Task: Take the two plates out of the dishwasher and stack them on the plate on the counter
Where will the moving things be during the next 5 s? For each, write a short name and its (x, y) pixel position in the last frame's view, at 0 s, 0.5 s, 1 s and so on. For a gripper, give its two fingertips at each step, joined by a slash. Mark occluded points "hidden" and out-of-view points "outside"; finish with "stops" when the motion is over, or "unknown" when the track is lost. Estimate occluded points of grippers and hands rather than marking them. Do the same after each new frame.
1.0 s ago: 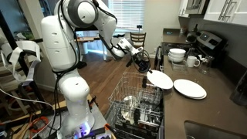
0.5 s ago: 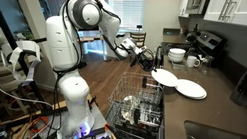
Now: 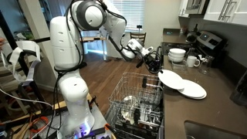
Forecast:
white plate: (171, 80) (173, 81) (176, 83) (181, 83) (186, 85) (190, 86) (190, 86) (191, 87) stops
gripper: (163, 73)/(162, 73) (165, 74)/(164, 74) (167, 76)/(166, 76) (172, 76)/(171, 77) (177, 77)/(176, 77) (179, 78)/(178, 78) (179, 78)/(178, 78) (179, 78)/(178, 78) (182, 80)/(181, 80) (183, 83)/(180, 84) (186, 81)/(179, 83)

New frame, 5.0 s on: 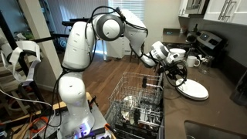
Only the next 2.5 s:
white plate: (192, 88) (190, 88) (188, 87) stops
white plate: (192, 90) (190, 89) (188, 88) stops
white plate: (193, 91) (190, 90) (188, 89) stops
gripper: (186, 81)/(179, 83) (185, 79)/(176, 81) (184, 78)/(175, 80) (183, 76)/(174, 79) (182, 73)/(173, 77) (177, 69)/(167, 73)

